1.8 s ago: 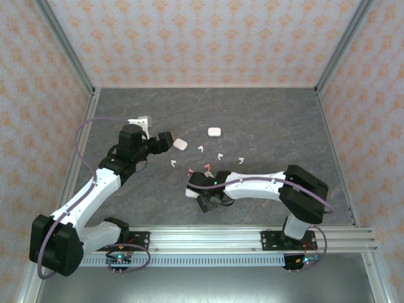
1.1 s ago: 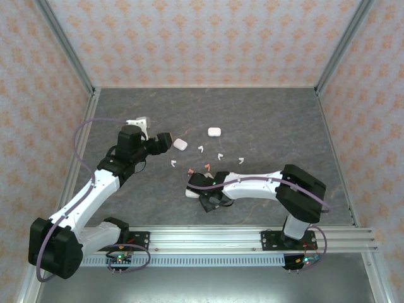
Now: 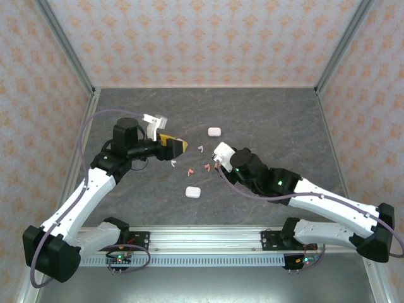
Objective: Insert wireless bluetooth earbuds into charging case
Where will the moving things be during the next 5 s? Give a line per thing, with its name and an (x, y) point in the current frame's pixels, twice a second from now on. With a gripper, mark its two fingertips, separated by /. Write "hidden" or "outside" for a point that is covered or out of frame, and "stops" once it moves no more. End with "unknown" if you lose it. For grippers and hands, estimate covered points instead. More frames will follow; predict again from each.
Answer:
pink charging case: hidden hidden hidden hidden hidden (215, 148) (215, 147) (214, 146) (209, 148) (193, 152) (181, 154)
robot's left gripper: (177, 139)/(187, 145) (201, 145)/(208, 153) (212, 150)/(217, 156) (217, 155)/(219, 158) (216, 154)/(217, 156) (214, 150)/(215, 154) (213, 148)/(214, 152) (214, 150)/(215, 154) (209, 150)/(210, 154) (194, 161)/(196, 165) (182, 158)/(184, 161)
robot's right gripper: (216, 165)/(221, 155) (215, 162)/(218, 151) (213, 161)/(216, 150) (213, 161)/(216, 151) (217, 165)/(225, 144) (222, 162)/(235, 141) (218, 154)/(229, 137) (220, 146)/(232, 129) (225, 146)/(238, 131) (219, 152)/(227, 148) (189, 165)/(196, 161)

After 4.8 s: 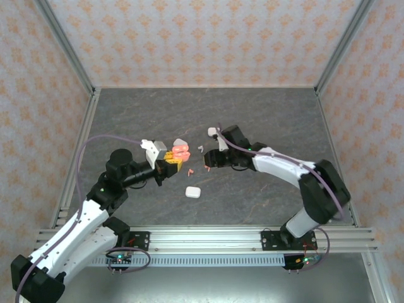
pink charging case: (181, 153) (182, 154) (182, 154) (183, 154) (184, 154) (184, 153) (190, 154) (197, 156) (204, 157) stops
pink earbud: (190, 172) (190, 172) (190, 172) (190, 172) hidden hidden hidden hidden (204, 153) stops
robot's left gripper: (181, 157)/(183, 161) (182, 158)/(184, 162) (182, 159)/(184, 162) (183, 159)/(184, 162) (183, 158)/(185, 162) (183, 158)/(185, 161) (193, 159)/(194, 163) (206, 160)/(208, 163) stops
robot's right gripper: (203, 163)/(211, 160) (182, 166)/(188, 163) (183, 171)/(188, 168) (183, 173)/(188, 170) (185, 175)/(189, 173) (194, 173)/(196, 172) (215, 146)/(218, 144) (212, 151)/(215, 147) (206, 154)/(208, 150) (203, 156)/(205, 153) (203, 159)/(205, 155)

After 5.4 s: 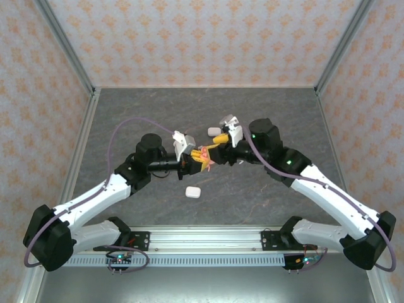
pink charging case: (206, 156) (200, 154) (194, 153) (189, 151) (189, 151) (189, 151) (193, 153) (199, 151) stops
pink earbud: (203, 152) (197, 153) (191, 153) (185, 153) (185, 153) (185, 154) (189, 155) (196, 152) stops
pink earbud: (207, 167) (207, 167) (207, 167) (207, 167) (207, 167) (208, 169) hidden hidden hidden (203, 148) (203, 149)
robot's left gripper: (208, 159)/(209, 162) (195, 153)/(196, 157) (188, 155)/(190, 159) (188, 155)/(190, 159) (188, 155)/(190, 159) (188, 156)/(190, 160) (193, 156)/(195, 159) (201, 153)/(203, 156) stops
robot's right gripper: (205, 152)/(210, 142) (220, 137)/(228, 133) (204, 162)/(211, 160) (199, 166)/(206, 162) (200, 168)/(205, 166) (204, 168)/(208, 166) (214, 142)/(218, 140) (208, 136)/(212, 133) (200, 142)/(205, 139) (200, 144)/(204, 141) (199, 148)/(204, 145)

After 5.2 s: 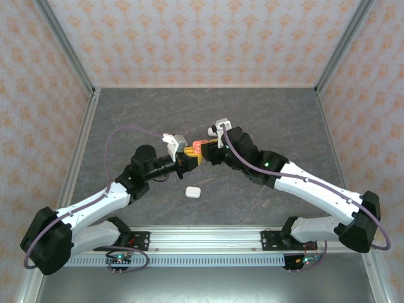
pink charging case: (201, 149) (203, 150) (205, 153) (205, 152) (206, 152) (206, 153) (208, 151) (190, 127) (191, 131) (194, 132) (195, 132)
robot's left gripper: (202, 152)/(204, 155) (203, 152)/(205, 155) (207, 156)/(208, 159) (208, 156)/(209, 159) (209, 156)/(210, 159) (209, 157)/(210, 160) (208, 153)/(209, 156) (191, 128)/(194, 130) (193, 130)/(195, 131) (197, 132)/(199, 131) (193, 133)/(199, 132)
robot's right gripper: (199, 148)/(206, 144) (208, 139)/(223, 131) (199, 153)/(209, 143) (199, 155)/(207, 145) (203, 155)/(210, 144) (205, 156)/(212, 145) (213, 146)/(228, 137) (224, 148)/(241, 147) (224, 148)/(241, 147) (222, 150)/(240, 149) (223, 151)/(240, 151)

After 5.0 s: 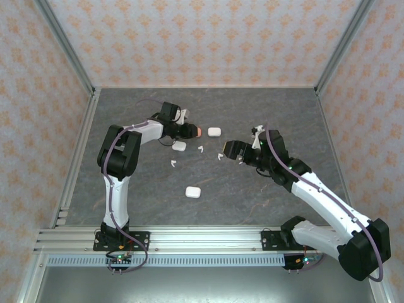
white charging case: (193, 192) (193, 192) hidden hidden hidden hidden hidden (215, 146) (215, 146) hidden hidden
robot's left gripper: (193, 133)/(199, 132) (184, 118)/(193, 118) (154, 141)/(167, 137) (138, 153)/(151, 144) (138, 152)/(151, 143) (139, 148)/(152, 140) (162, 135)/(172, 133) (195, 136)/(202, 143) (210, 144)/(215, 152) (215, 149)/(218, 153) (216, 151)/(217, 153)
robot's right gripper: (223, 151)/(240, 151) (225, 160)/(244, 156) (197, 193)/(212, 177) (191, 204)/(198, 184) (191, 205)/(193, 190) (194, 200)/(195, 193) (201, 172)/(203, 163) (213, 155)/(216, 145) (213, 155)/(216, 145) (213, 156)/(216, 146) (215, 159)/(220, 144)

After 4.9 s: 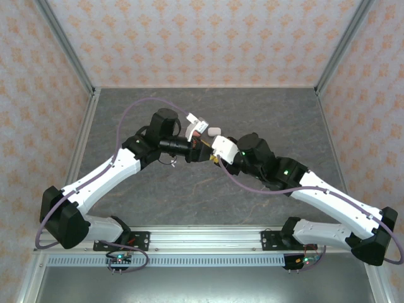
white charging case: hidden hidden (208, 148) (209, 148) (210, 147) (209, 149) (205, 153) stops
robot's left gripper: (216, 152)/(217, 154) (210, 150)/(212, 152) (207, 150)/(208, 153) (208, 150)/(209, 154) (208, 151)/(209, 155) (209, 153)/(210, 157) (203, 159)/(204, 162) stops
robot's right gripper: (214, 158)/(218, 146) (222, 164)/(230, 143) (218, 156)/(226, 140) (216, 152)/(223, 139) (216, 144)/(224, 132) (221, 141)/(229, 130) (223, 145)/(232, 140) (215, 150)/(221, 147) (210, 150)/(215, 148) (213, 157)/(217, 154) (214, 158)/(218, 156)

